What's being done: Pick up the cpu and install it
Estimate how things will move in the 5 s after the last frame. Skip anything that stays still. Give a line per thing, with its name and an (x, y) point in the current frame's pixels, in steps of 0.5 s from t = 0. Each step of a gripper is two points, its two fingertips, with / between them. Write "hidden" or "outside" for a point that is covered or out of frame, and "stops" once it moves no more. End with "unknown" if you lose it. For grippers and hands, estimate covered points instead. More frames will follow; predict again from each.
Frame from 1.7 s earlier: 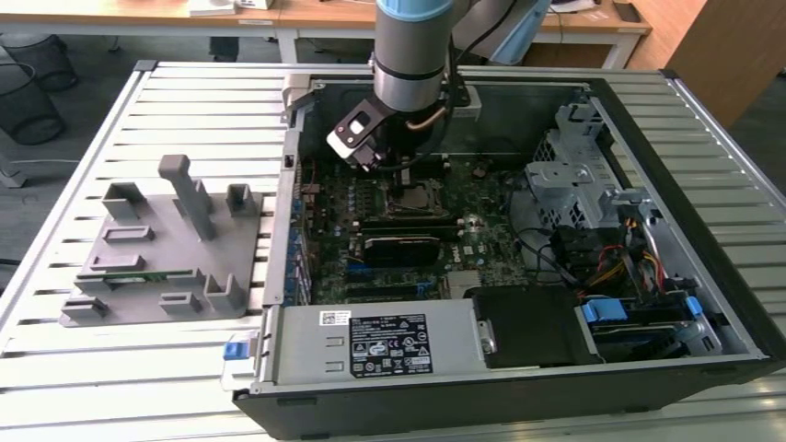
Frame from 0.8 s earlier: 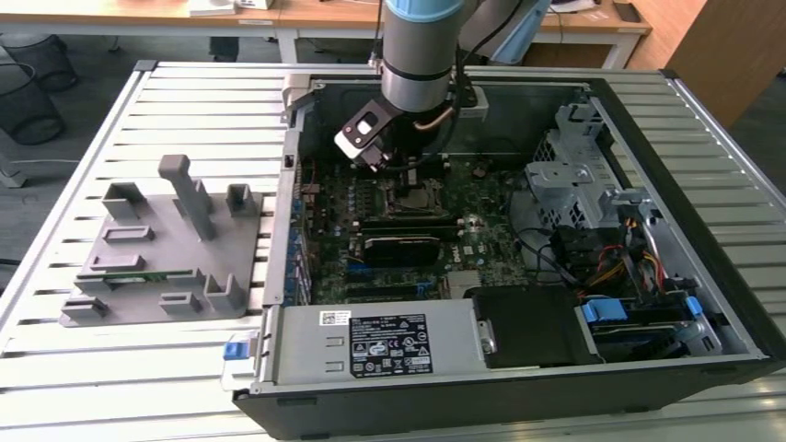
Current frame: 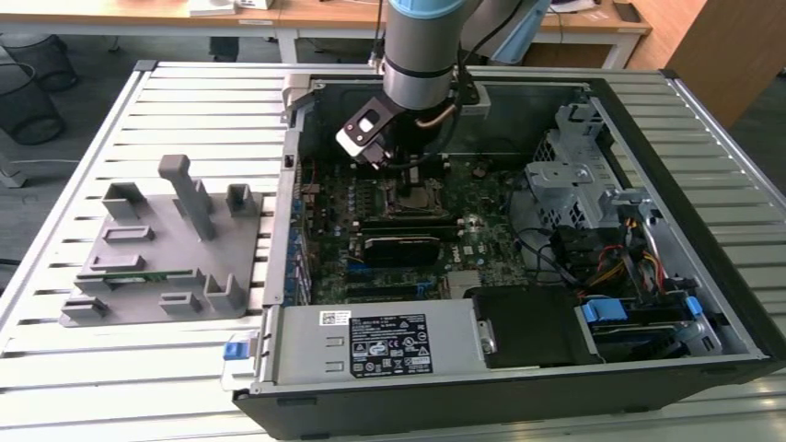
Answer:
gripper: (402, 196)/(402, 195) (402, 192)/(402, 192) (403, 188)/(403, 188) (403, 185)/(403, 185) (408, 185)/(408, 185) (413, 185)/(413, 185) (417, 185)/(417, 185) (420, 185)/(420, 185) (421, 184)/(421, 184) (422, 181)/(422, 180) (423, 177)/(423, 177)

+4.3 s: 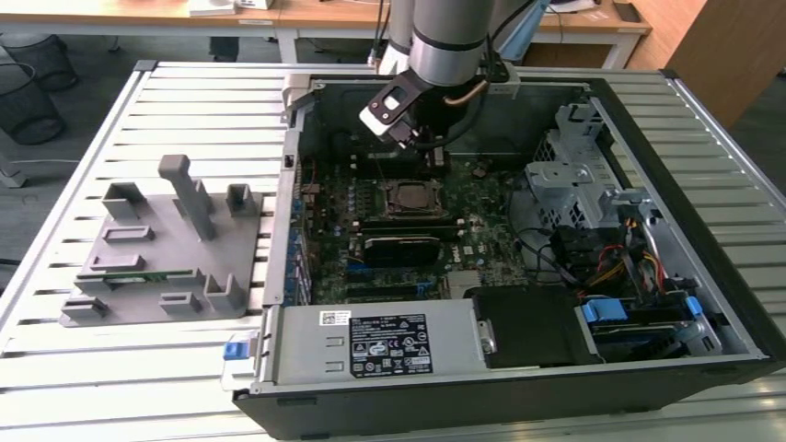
gripper: (422, 183)/(421, 182) (423, 178)/(423, 178) (424, 173)/(424, 173) (425, 164)/(425, 164) (427, 155)/(427, 155) stops

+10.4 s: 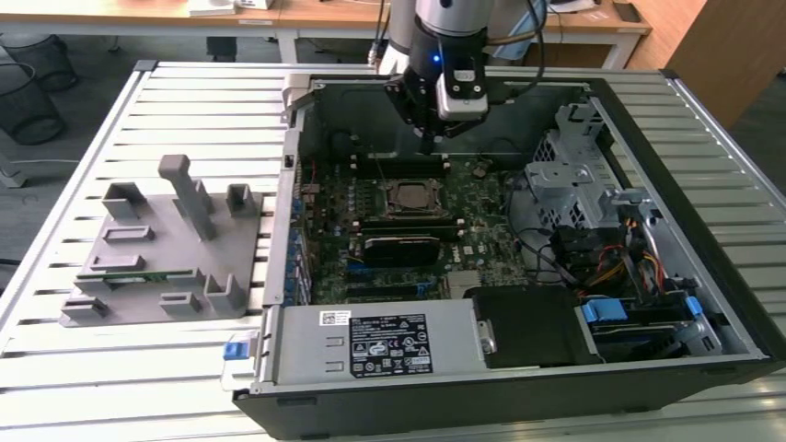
gripper: (426, 156)/(426, 156) (428, 156)/(428, 156) (428, 156)/(427, 156) (427, 157)/(427, 157) (427, 157)/(426, 157) (426, 157)/(426, 157) (423, 158)/(423, 158) (416, 158)/(415, 158) (415, 158)/(414, 158) (409, 158)/(408, 158) (399, 160)/(399, 160)

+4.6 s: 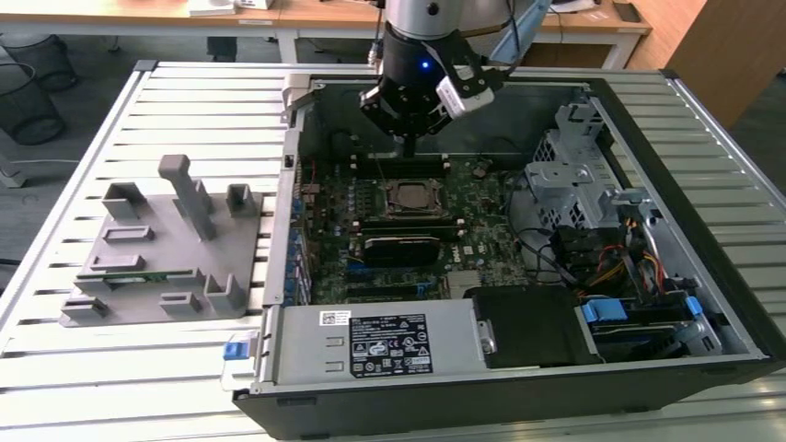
gripper: (407, 159)/(406, 159) (398, 160)/(397, 160) (390, 161)/(389, 161) (382, 162)/(381, 162) (373, 163)/(373, 163) (369, 164)/(369, 164) stops

